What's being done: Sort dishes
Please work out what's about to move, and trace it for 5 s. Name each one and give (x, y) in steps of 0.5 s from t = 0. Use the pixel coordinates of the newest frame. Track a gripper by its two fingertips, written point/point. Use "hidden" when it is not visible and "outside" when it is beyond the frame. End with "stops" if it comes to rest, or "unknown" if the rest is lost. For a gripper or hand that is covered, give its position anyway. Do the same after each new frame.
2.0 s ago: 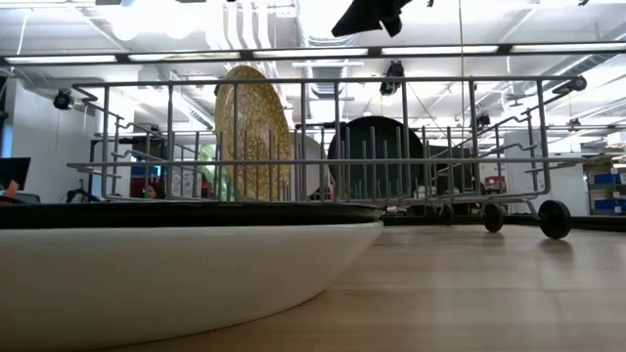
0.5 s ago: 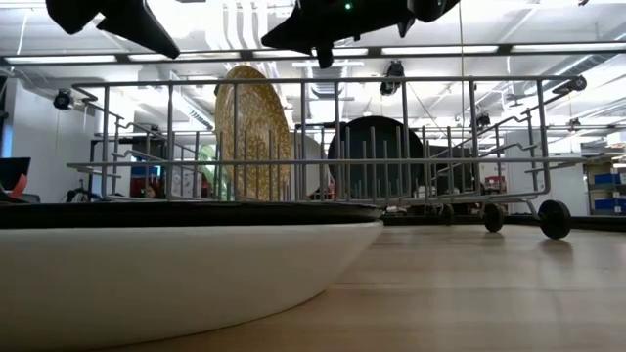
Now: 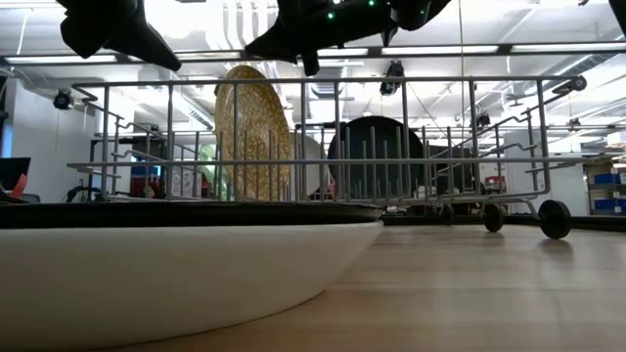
yellow patterned plate: (252, 138) (252, 138) (252, 138) (253, 138) (254, 139) (254, 139) (257, 138) (266, 139) stops
robot's left gripper: (180, 66)/(180, 66) (177, 74)/(177, 74) (172, 84)/(172, 84) (173, 84)/(173, 84) (172, 85)/(172, 85) (164, 96)/(164, 96) (156, 105)/(156, 105) stops
robot's right gripper: (246, 49)/(246, 49) (246, 56)/(246, 56) (252, 63)/(252, 63) (244, 47)/(244, 47) (243, 65)/(243, 65) (247, 66)/(247, 66) (257, 67)/(257, 67) (280, 45)/(280, 45) (310, 58)/(309, 56) (308, 93)/(305, 85) (303, 89)/(302, 88)

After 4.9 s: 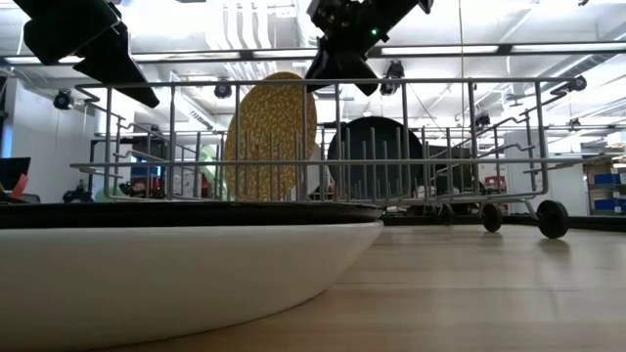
yellow patterned plate: (271, 141) (270, 138) (275, 138) (272, 135) (258, 127) (252, 122) (253, 123) (254, 126) (255, 130) (258, 134) (258, 134)
robot's right gripper: (303, 89)/(302, 87) (299, 83)/(299, 83) (296, 75)/(296, 75) (290, 71)/(290, 71) (281, 61)/(281, 60) (276, 50)/(276, 50) (277, 52)/(275, 48) (280, 58)/(273, 47) (270, 38)/(264, 25) (282, 27)/(279, 19) (315, 69)/(315, 69)

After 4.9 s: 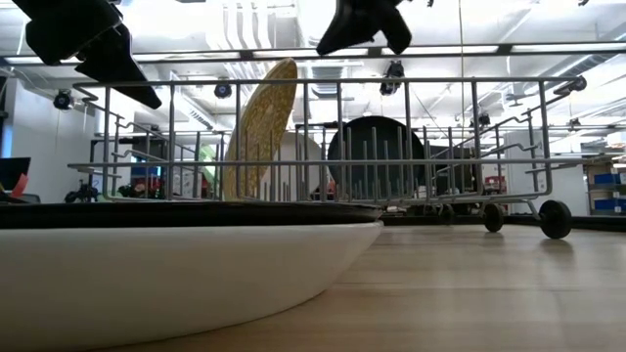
yellow patterned plate: (258, 134) (258, 134) (249, 130) (243, 128) stops
robot's left gripper: (158, 107)/(158, 107) (157, 107)/(157, 107) (158, 107)/(158, 107) (158, 107)/(158, 107) (156, 103)/(156, 103) (154, 27)/(154, 27) (84, 21)/(84, 21) outside outside outside outside
robot's right gripper: (317, 55)/(317, 55) (294, 82)/(294, 82) (274, 62)/(274, 62) (259, 58)/(259, 58) (285, 54)/(285, 54) (339, 36)/(339, 36) (391, 11)/(391, 11) outside (506, 74)/(506, 74) (460, 130)/(460, 130) (387, 192)/(403, 205)

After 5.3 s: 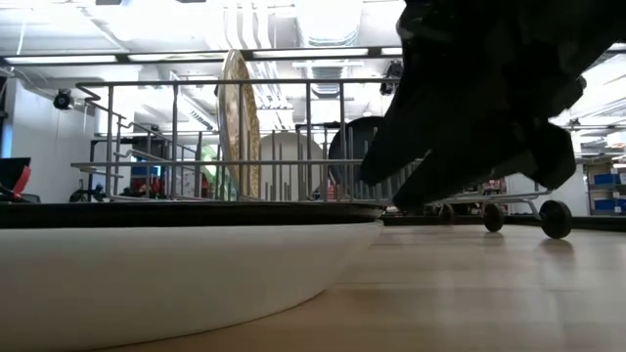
dark plate with floral face: (176, 223) (176, 222) (176, 209) (175, 193) (171, 181) (174, 179) (181, 174) (181, 141) (177, 109) (196, 40) (239, 18)
large white dish: (166, 280) (166, 280) (166, 280) (166, 280) (166, 280) (172, 282) (181, 285) (187, 287) stops
robot's right gripper: (365, 180)/(395, 205) (337, 180)/(374, 207) (331, 182)/(368, 207) (306, 162)/(342, 191) (291, 155)/(317, 178) (296, 161)/(298, 162) (295, 123)/(295, 123) (274, 64)/(274, 64) outside outside outside

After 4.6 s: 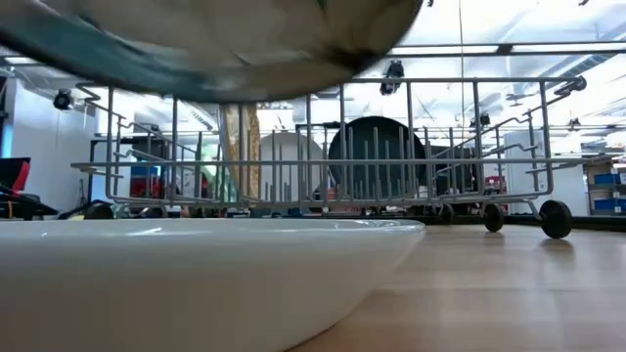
dark plate with floral face: (201, 24) (248, 17) (296, 9) (322, 11) (317, 24) (312, 37) (308, 59) (304, 84) (300, 109) (296, 125) (296, 128)
robot's right gripper: outside outside outside outside outside outside outside (313, 16)/(313, 16) (307, 39)/(307, 39) (302, 55)/(302, 55) (300, 59)/(300, 59)

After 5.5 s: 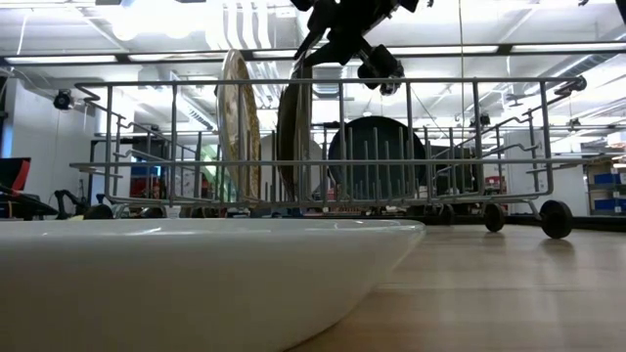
robot's right gripper: (300, 63)/(296, 58) (291, 57)/(286, 51) (292, 57)/(281, 46) (292, 57)/(280, 46) (291, 57)/(283, 49) (290, 56)/(283, 49) (290, 56)/(278, 45) (295, 58)/(279, 42) (308, 54)/(292, 40) (329, 35)/(313, 22) (345, 13)/(326, 2)

